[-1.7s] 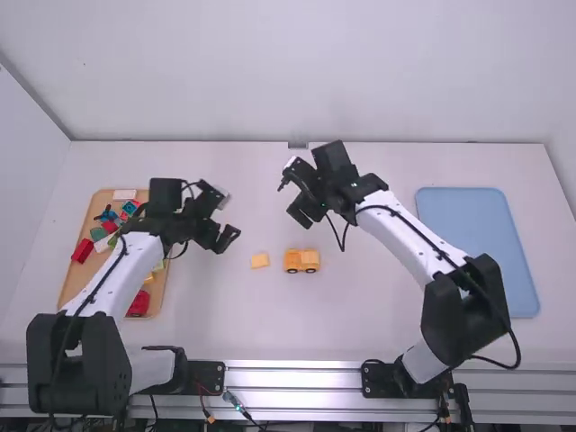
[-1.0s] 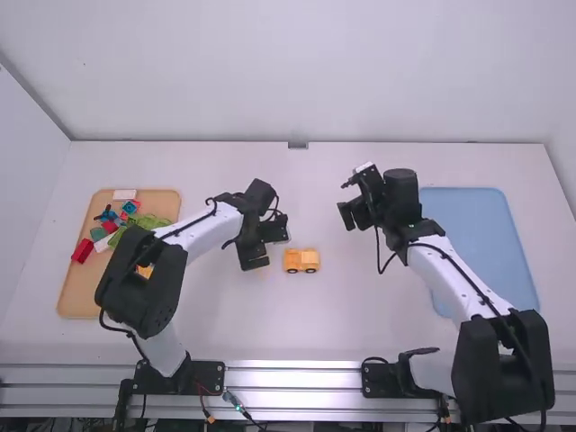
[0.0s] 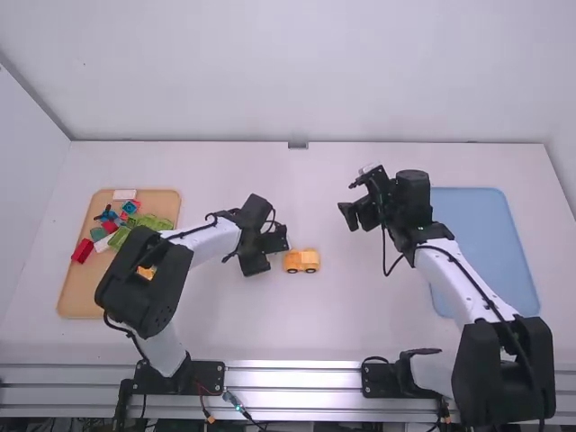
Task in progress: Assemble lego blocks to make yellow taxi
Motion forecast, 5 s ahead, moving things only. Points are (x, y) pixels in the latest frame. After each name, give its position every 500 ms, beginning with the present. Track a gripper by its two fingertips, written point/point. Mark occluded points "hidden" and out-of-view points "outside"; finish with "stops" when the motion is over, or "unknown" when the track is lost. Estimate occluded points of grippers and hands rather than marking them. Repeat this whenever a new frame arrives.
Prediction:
robot's left gripper: (256, 248)/(262, 270) (257, 253)/(262, 269) (255, 258)/(261, 266) (259, 249)/(269, 249) (257, 262)/(262, 253) (257, 264)/(258, 254) (257, 269)/(259, 249) (256, 274)/(268, 243) (258, 219)/(291, 226) (265, 216)/(271, 249) (262, 228)/(254, 263)

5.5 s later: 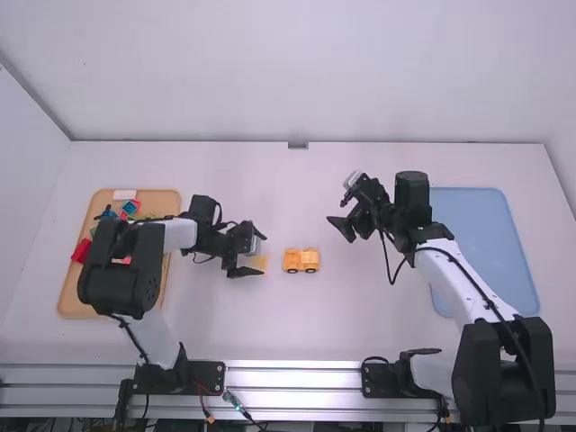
flat yellow lego brick: (258, 263) (258, 262) (258, 261) (258, 260) (270, 259) (282, 259) (289, 259) stops
robot's left gripper: (267, 240)/(264, 273) (263, 254)/(261, 271) (262, 258)/(261, 269) (262, 256)/(262, 265) (273, 249)/(273, 258) (288, 249)/(288, 259) (292, 255)/(292, 264) (293, 255)/(293, 264) (292, 255)/(292, 265) (292, 257)/(292, 267) (294, 254)/(293, 277)
robot's right gripper: (328, 217)/(351, 188) (328, 217)/(350, 188) (328, 217)/(350, 188) (328, 219)/(350, 190) (313, 241)/(327, 209) (310, 270)/(312, 237) (307, 273)/(308, 240) (306, 276)/(307, 247) (305, 272)/(306, 253) stops

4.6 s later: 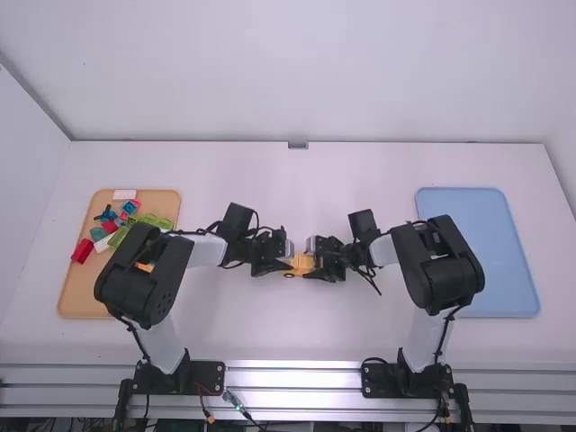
robot's left gripper: (292, 258)/(292, 268) (295, 251)/(293, 283) (292, 248)/(292, 260) (292, 261)/(292, 261) (294, 261)/(294, 261) (282, 207)/(287, 242) (210, 183)/(236, 197) (146, 243)/(180, 227) (128, 262)/(158, 251) (130, 274)/(151, 265) (135, 276)/(156, 268)
robot's right gripper: (305, 274)/(305, 255) (305, 274)/(306, 255) (305, 274)/(306, 255) (305, 274)/(306, 255) (307, 272)/(307, 254) (306, 273)/(306, 254) (311, 277)/(314, 247) (324, 256)/(332, 226) (326, 247)/(335, 216) (325, 245)/(334, 215) (321, 246)/(329, 214)

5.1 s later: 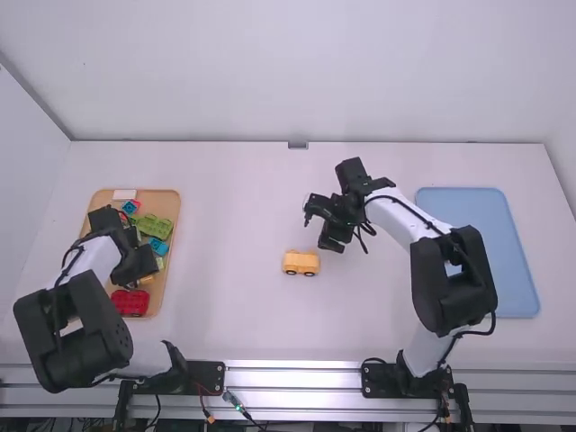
yellow lego cab block: (146, 274) (146, 274) (144, 274) (144, 274) (188, 268) (231, 262) (258, 258) stops
robot's left gripper: (137, 275)/(155, 268) (141, 281)/(157, 275) (141, 280)/(155, 276) (143, 280)/(152, 277) (162, 256)/(172, 255) (236, 256)/(241, 263) (252, 255)/(252, 264) (253, 240)/(253, 273) (263, 239)/(259, 271) (260, 241)/(260, 275) (262, 250)/(259, 278)
robot's right gripper: (321, 246)/(329, 214) (321, 246)/(329, 214) (321, 246)/(329, 214) (321, 246)/(329, 214) (321, 246)/(329, 214) (321, 247)/(329, 216) (325, 243)/(332, 214) (323, 238)/(335, 208) (324, 247)/(338, 215) (330, 259)/(340, 225) (328, 262)/(336, 226)

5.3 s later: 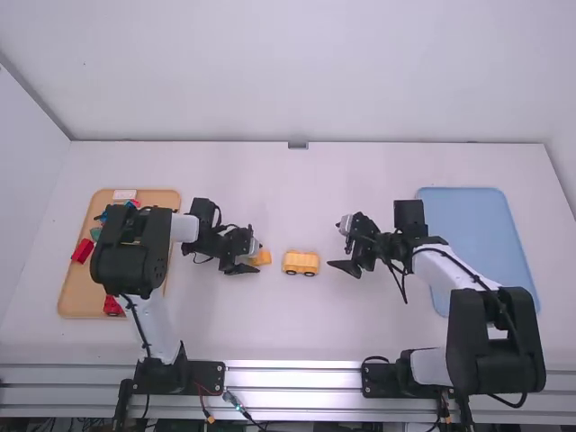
yellow lego cab block: (260, 257) (260, 257) (259, 257) (258, 258) (260, 252) (274, 251) (289, 251) (294, 253) (297, 256) stops
robot's left gripper: (262, 247)/(259, 270) (262, 250)/(261, 269) (259, 252)/(259, 263) (258, 257)/(258, 266) (259, 243)/(259, 252) (275, 246)/(274, 256) (290, 247)/(289, 257) (292, 250)/(292, 259) (297, 250)/(298, 260) stops
robot's right gripper: (328, 262)/(336, 226) (328, 261)/(336, 226) (328, 261)/(336, 226) (327, 264)/(335, 228) (308, 275)/(311, 241) (305, 274)/(307, 245) (304, 269)/(306, 251) stops

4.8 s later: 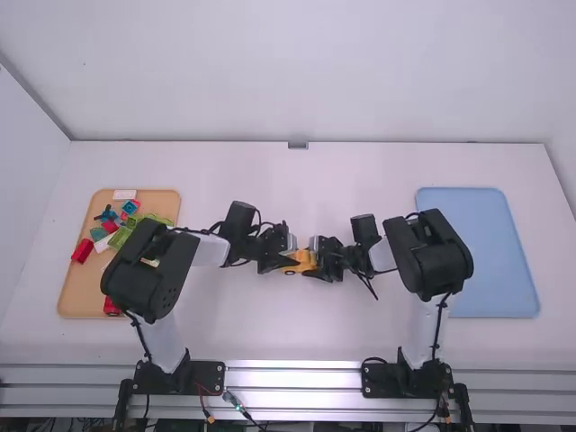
yellow lego car base with wheels: (300, 262) (300, 262) (301, 262) (301, 262) (301, 262) (298, 263) (298, 264) (298, 264) (297, 264) (336, 239) (375, 214)
flat yellow lego brick: (291, 259) (291, 259) hidden hidden hidden hidden hidden hidden (289, 260) (329, 234) (368, 209)
yellow lego cab block: (299, 257) (300, 257) (301, 257) (301, 257) (301, 257) (299, 258) (299, 258) (298, 258) (298, 258) (337, 233) (376, 208)
robot's left gripper: (299, 253)/(299, 263) (299, 255)/(299, 264) (299, 256)/(300, 266) (300, 255)/(300, 264) (301, 254)/(301, 263) (300, 255)/(301, 268) (300, 254)/(301, 269) (292, 250)/(294, 267) (275, 219)/(283, 255) (229, 193)/(250, 221) (209, 194)/(239, 212)
robot's right gripper: (303, 272)/(304, 252) (303, 272)/(304, 253) (303, 272)/(305, 253) (303, 272)/(305, 252) (304, 271)/(305, 252) (302, 272)/(303, 253) (302, 272)/(303, 253) (302, 272)/(303, 253) (302, 272)/(303, 253) (319, 248)/(325, 230) (418, 223)/(438, 215)

